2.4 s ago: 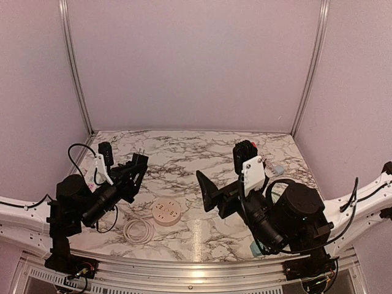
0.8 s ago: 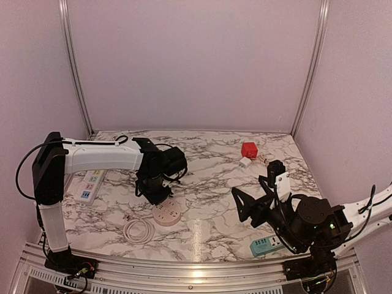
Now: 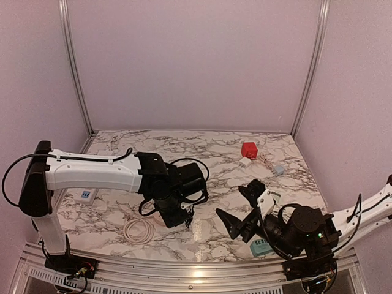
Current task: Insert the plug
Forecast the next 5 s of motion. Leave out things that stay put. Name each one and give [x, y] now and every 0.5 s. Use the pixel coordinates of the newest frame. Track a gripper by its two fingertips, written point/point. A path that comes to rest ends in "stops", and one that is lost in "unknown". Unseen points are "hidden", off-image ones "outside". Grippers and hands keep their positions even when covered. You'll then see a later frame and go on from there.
black power adapter: [181, 219] [191, 211] [196, 230] [200, 239] [205, 233] [211, 227] [217, 225] [215, 226] [212, 227] stops
robot's left gripper: [174, 215]/[177, 221] [186, 212]/[189, 218] [195, 238]/[197, 245] [192, 240]/[194, 247] [193, 231]/[196, 249] [198, 224]/[201, 255] [205, 216]/[211, 251] [215, 219]/[222, 251] [216, 218]/[224, 249] [217, 223]/[220, 235] [214, 224]/[217, 235]
robot's right gripper: [217, 210]/[239, 190] [183, 253]/[196, 227] [192, 249]/[205, 228] [195, 243]/[200, 235] [199, 240]/[203, 234] [223, 226]/[230, 218] [218, 230]/[225, 222] [217, 230]/[224, 222] [215, 232]/[221, 224] [214, 233]/[221, 225] [210, 236]/[220, 225]

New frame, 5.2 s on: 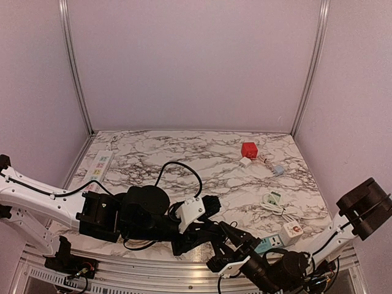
black power adapter: [209, 229] [209, 229] [207, 229] [199, 223] [187, 213] [176, 203] [145, 159] [147, 167] [159, 189] [155, 191] [161, 202]
robot's left gripper: [213, 225]/[216, 236] [209, 225]/[213, 235] [204, 223]/[207, 232] [201, 223]/[205, 231] [185, 209]/[189, 216] [177, 205]/[181, 209] [137, 155]/[144, 156] [153, 184]/[158, 188] [153, 178]/[158, 182] [144, 185]/[149, 189] [156, 195]/[161, 200]
robot's right gripper: [210, 236]/[219, 225] [208, 237]/[219, 224] [207, 238]/[220, 224] [209, 237]/[224, 220] [245, 206]/[263, 189] [232, 212]/[250, 195] [230, 212]/[249, 195] stops

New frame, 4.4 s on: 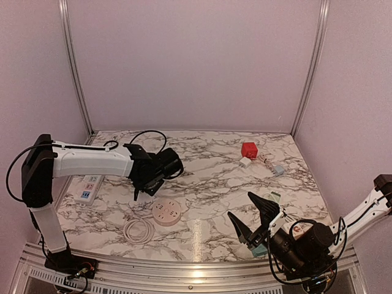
black power adapter: [153, 188] [159, 200] [162, 203] [163, 203] [163, 203] [163, 205] [162, 208] [163, 210] [167, 210] [171, 209] [175, 208]
round pink power socket: [167, 211] [168, 214] [169, 214] [169, 214] [169, 215] [169, 217] [169, 220] [169, 221] [171, 220] [174, 220] [177, 219]
robot's left gripper: [141, 177]/[146, 181] [154, 198]/[158, 202] [160, 199]/[164, 203] [161, 198]/[165, 203] [161, 199]/[166, 204] [162, 201]/[166, 206] [160, 203]/[164, 208] [162, 208]/[166, 213] [163, 208]/[167, 213] [167, 209]/[170, 214] [174, 210]/[177, 215]

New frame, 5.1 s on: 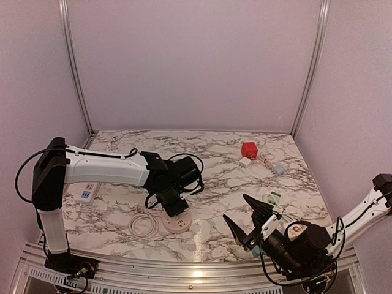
robot's left gripper: [174, 210]/[177, 215] [176, 212]/[184, 224] [167, 203]/[183, 222] [167, 200]/[184, 221] [166, 197]/[180, 214] [160, 201]/[174, 217] [158, 191]/[173, 207] [158, 188]/[174, 203] [156, 189]/[172, 204] [154, 186]/[176, 206] [167, 214]/[183, 239]
robot's right gripper: [224, 215]/[243, 198] [223, 216]/[242, 198] [222, 217]/[241, 199] [221, 216]/[240, 198] [221, 217]/[239, 199] [219, 218]/[238, 200] [219, 219]/[237, 200] [218, 219]/[237, 201] [218, 220]/[236, 202] [215, 221]/[234, 203] [217, 218]/[237, 199]

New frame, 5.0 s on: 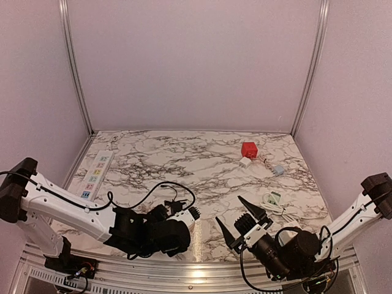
black power adapter: [176, 209] [176, 209] [177, 207] [181, 202] [186, 195] stops
round pink power socket: [181, 221] [181, 219] [182, 218] [186, 213] hidden [192, 207] stops
robot's left gripper: [167, 212]/[183, 237] [172, 220]/[185, 246] [170, 214]/[184, 238] [173, 204]/[187, 227] [187, 199]/[204, 220] [165, 214]/[186, 235] [156, 232]/[174, 251] [155, 234]/[173, 253] [157, 234]/[175, 255] [144, 226]/[163, 247] [140, 225]/[159, 245]
robot's right gripper: [216, 218]/[237, 200] [217, 217]/[238, 199] [217, 217]/[238, 199] [217, 217]/[238, 199] [216, 219]/[236, 201] [229, 203]/[255, 187] [233, 138]/[257, 137] [228, 139]/[248, 139] [238, 153]/[255, 156] [237, 152]/[252, 155] [240, 151]/[255, 156]

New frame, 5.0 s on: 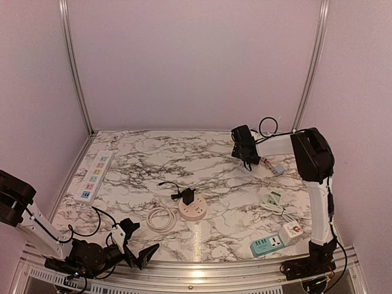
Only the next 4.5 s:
white charger with pink cable: [246, 162] hidden hidden hidden [222, 194] [210, 205] [199, 216] [192, 221] [188, 224] [186, 225]
robot's left gripper: [140, 225]/[159, 245] [139, 226]/[158, 246] [140, 223]/[159, 243] [177, 214]/[199, 240] [186, 224]/[206, 252] [186, 224]/[204, 254] [182, 222]/[201, 251] [185, 222]/[208, 248] [183, 220]/[207, 244] [181, 218]/[205, 242]
robot's right gripper: [240, 152]/[256, 157] [246, 160]/[254, 162] [234, 154]/[243, 155] [246, 163]/[255, 163] [221, 183]/[228, 180] [203, 200]/[209, 193] [191, 220]/[195, 211] [185, 226]/[188, 218] [180, 230]/[184, 221] [177, 233]/[181, 223]

